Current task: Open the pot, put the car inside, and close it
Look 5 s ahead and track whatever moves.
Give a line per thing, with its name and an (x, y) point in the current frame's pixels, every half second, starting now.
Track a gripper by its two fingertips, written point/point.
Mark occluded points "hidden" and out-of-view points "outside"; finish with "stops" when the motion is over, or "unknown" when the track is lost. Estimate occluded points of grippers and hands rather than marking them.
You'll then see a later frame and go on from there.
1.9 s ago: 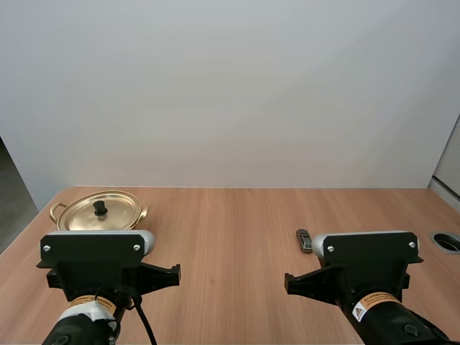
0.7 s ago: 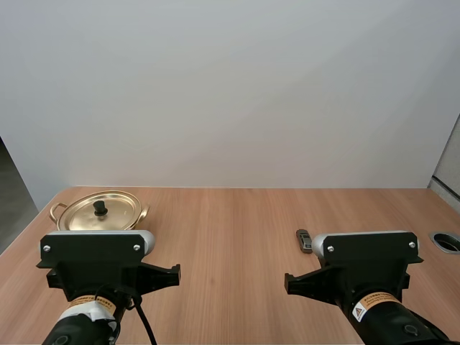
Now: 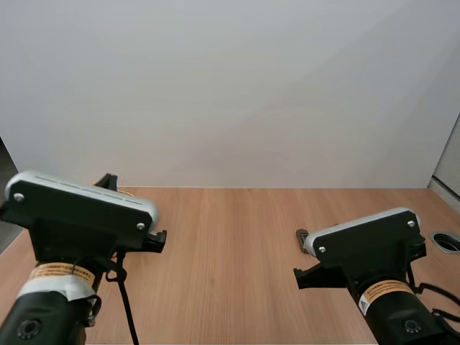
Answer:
gold pot lid with black knob: (99, 215) (99, 215) (99, 215) (99, 215) (99, 215) (99, 215) (99, 215) (97, 179) (89, 89) (74, 27) (68, 17)
robot's left gripper: (110, 183)/(110, 183) (58, 179)/(58, 179) (35, 133)/(35, 133) (43, 160)/(82, 173) (64, 180)/(97, 194) (79, 195)/(106, 206) (90, 201)/(104, 207) (87, 181)/(101, 186) (75, 62)/(94, 68) outside/(70, 2) outside
robot's right gripper: (336, 231)/(336, 231) (399, 154)/(399, 154) (358, 187)/(358, 187) (351, 197)/(351, 197) (354, 203)/(354, 203) (361, 205)/(361, 205) (365, 208)/(365, 208) (359, 214)/(359, 214) (317, 205)/(350, 198) (305, 214)/(332, 209) (296, 229)/(321, 224)

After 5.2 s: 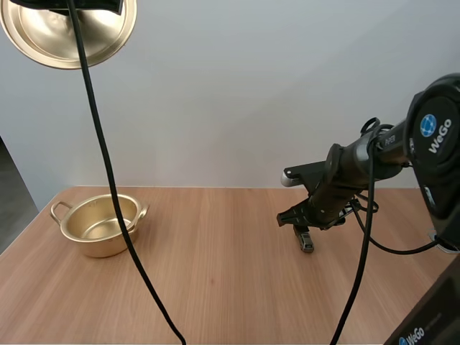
gold pot lid with black knob: (68, 17) (68, 16) (67, 13) (56, 0) (36, 0) (29, 0) (27, 0) (21, 31) (59, 114) (89, 173) (85, 183)
small dark toy car: (305, 241) (305, 241) (300, 236) (260, 207) (165, 173) (100, 213) (107, 225) (112, 231) stops
robot's left gripper: outside outside outside outside outside outside outside outside (37, 97)/(61, 104) (94, 161)/(110, 165) (73, 172)/(88, 176)
robot's right gripper: (295, 229)/(319, 224) (294, 234)/(316, 229) (296, 244)/(309, 241) (258, 205)/(270, 200) (149, 165)/(161, 158) (87, 211)/(99, 201) (94, 223)/(106, 211) (108, 202)/(110, 200) (183, 157)/(183, 157) (252, 108)/(252, 108) (260, 92)/(260, 92)

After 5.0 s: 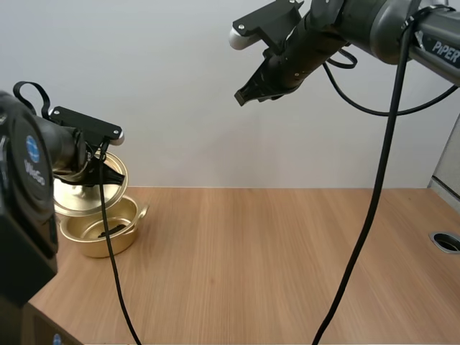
gold pot lid with black knob: (85, 183) (96, 205) (102, 206) (103, 214) (103, 214) (103, 214) (103, 214) hidden (103, 214) stops
robot's left gripper: (73, 172)/(88, 176) (84, 192)/(98, 196) (92, 192)/(106, 195) (92, 203)/(112, 208) (79, 155)/(117, 155) (96, 156)/(139, 158) (110, 198)/(156, 195) (120, 214)/(167, 220) (122, 244)/(166, 242) (119, 247)/(162, 243) (119, 247)/(162, 243)
robot's right gripper: (260, 92)/(260, 92) (260, 90)/(260, 90) (259, 90)/(259, 90) (259, 90)/(259, 90) (275, 95)/(275, 95) (310, 114)/(310, 114) (291, 179)/(291, 179) (313, 176)/(313, 176) (343, 200)/(343, 200) stops

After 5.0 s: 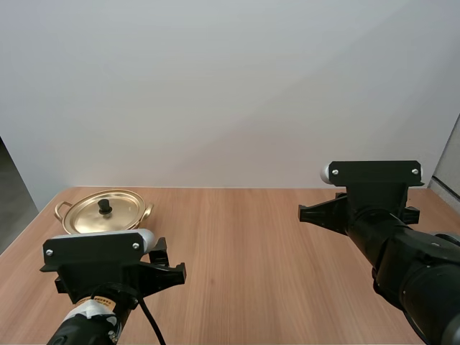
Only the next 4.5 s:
robot's left gripper: (119, 247)/(162, 243) (138, 240)/(139, 240) (145, 235)/(145, 235) stops
robot's right gripper: (339, 200)/(339, 200) (339, 200)/(339, 200) (341, 202)/(341, 202) (344, 219)/(344, 219) (360, 212)/(360, 212) (357, 212)/(357, 212) (324, 231)/(324, 231) (329, 250)/(329, 250) (335, 251)/(335, 251) (335, 251)/(335, 251)

